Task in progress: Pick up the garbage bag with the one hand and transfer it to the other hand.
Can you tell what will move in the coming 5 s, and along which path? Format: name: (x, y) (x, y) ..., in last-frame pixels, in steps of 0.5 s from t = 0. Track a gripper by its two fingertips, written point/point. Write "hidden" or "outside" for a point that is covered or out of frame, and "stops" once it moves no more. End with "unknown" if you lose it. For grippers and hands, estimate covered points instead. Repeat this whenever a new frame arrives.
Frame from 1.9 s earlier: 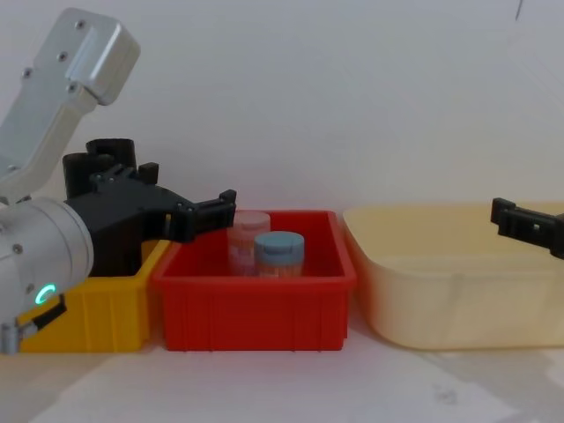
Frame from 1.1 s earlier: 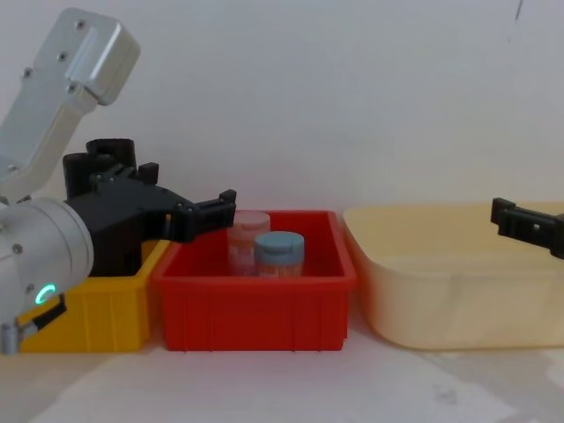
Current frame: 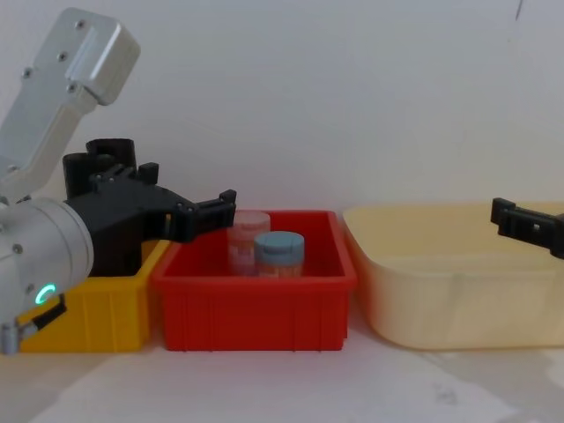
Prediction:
left gripper: (231, 207)/(152, 174) (231, 207)/(152, 174) (239, 199)/(161, 166) (227, 179)/(154, 146) (171, 162)/(101, 130) (80, 135)/(7, 115) (57, 160)/(0, 141) (88, 187)/(35, 173) (107, 200)/(57, 188) (118, 204)/(71, 190) (130, 208)/(85, 193)
right gripper: (496, 212)/(562, 205) (496, 212)/(562, 205) (476, 195)/(553, 186) (408, 164)/(481, 155) (334, 141)/(380, 135) (293, 129)/(336, 118) (286, 135)/(328, 123) (291, 142)/(334, 129) (295, 146)/(339, 133) (298, 148)/(343, 136) (302, 150)/(346, 139)

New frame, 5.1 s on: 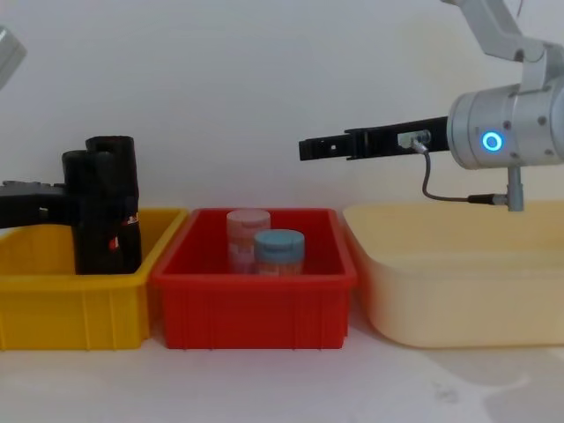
left gripper: (132, 209)/(87, 194) (132, 199)/(95, 183) (119, 191)/(97, 182) (112, 189)/(100, 182) stops
right gripper: (302, 151)/(347, 139) (303, 148)/(349, 137) (310, 148)/(357, 138) (309, 164)/(355, 151) (262, 200)/(309, 181) (253, 215)/(300, 195) (243, 231)/(292, 209) (240, 241)/(283, 221) (245, 243)/(275, 228) (249, 246)/(268, 236) (249, 247)/(264, 238)

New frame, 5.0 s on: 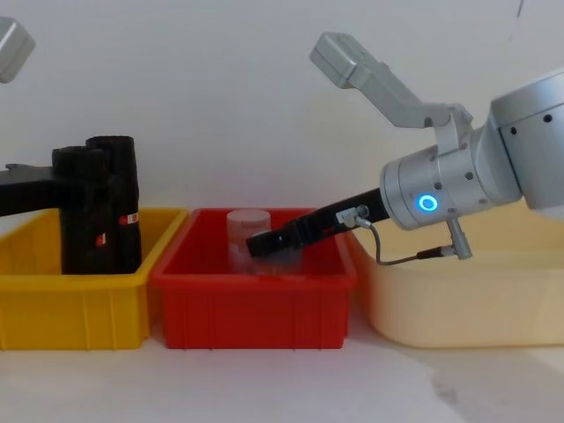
black garbage bag roll: (86, 230) (92, 196) (117, 99) (219, 85) (320, 71) (380, 72) (398, 72) (402, 73) (406, 73) stops
blue-lidded toothpick jar: (277, 271) (269, 252) (294, 157) (404, 151) (513, 145) (498, 271) (492, 271) stops
left gripper: (112, 189)/(100, 182) (114, 154)/(102, 147) (145, 52)/(132, 50) (247, 30)/(234, 31) (348, 8)/(335, 11) (411, 8)/(397, 12) (431, 7)/(418, 11) (434, 7)/(421, 12) (438, 8)/(424, 12) stops
right gripper: (249, 247)/(264, 238) (244, 220)/(258, 213) (274, 115)/(289, 113) (384, 108)/(399, 105) (493, 100)/(509, 98) (526, 117)/(562, 111) (520, 115)/(562, 108) (481, 94)/(529, 85) (441, 73)/(494, 61) (418, 64)/(470, 52) (406, 64)/(453, 53)

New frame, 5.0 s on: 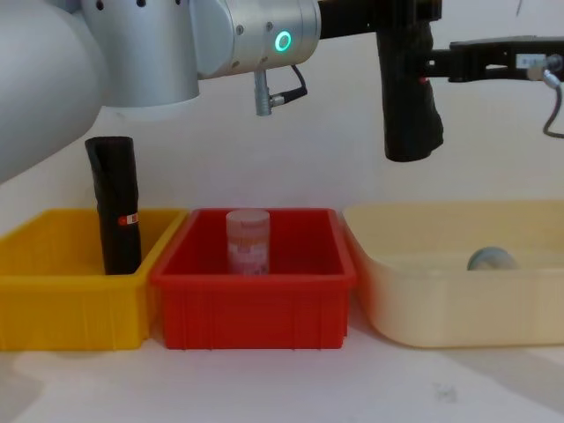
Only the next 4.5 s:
black garbage bag roll: (407, 73) (407, 73) (407, 73) (409, 72) (410, 72) (411, 72) (457, 60) (517, 101) (539, 274) hidden
blue-lidded toothpick jar: (493, 271) (493, 271) (492, 271) (492, 271) (492, 271) (492, 271) (492, 271) (480, 271) (431, 270) (420, 270)
left gripper: (439, 8)/(426, 12) (439, 8)/(426, 12) (439, 8)/(426, 12) (439, 8)/(426, 12) (444, 8)/(422, 13) (451, 7)/(417, 14) (457, 7)/(412, 16) stops
right gripper: (406, 64)/(453, 53) (377, 81)/(419, 70) (369, 89)/(401, 78) (374, 89)/(391, 82) (376, 89)/(389, 83) (377, 90)/(390, 84) (423, 78)/(438, 73) (479, 75)/(505, 70) (492, 78)/(536, 72) (498, 78)/(542, 72)

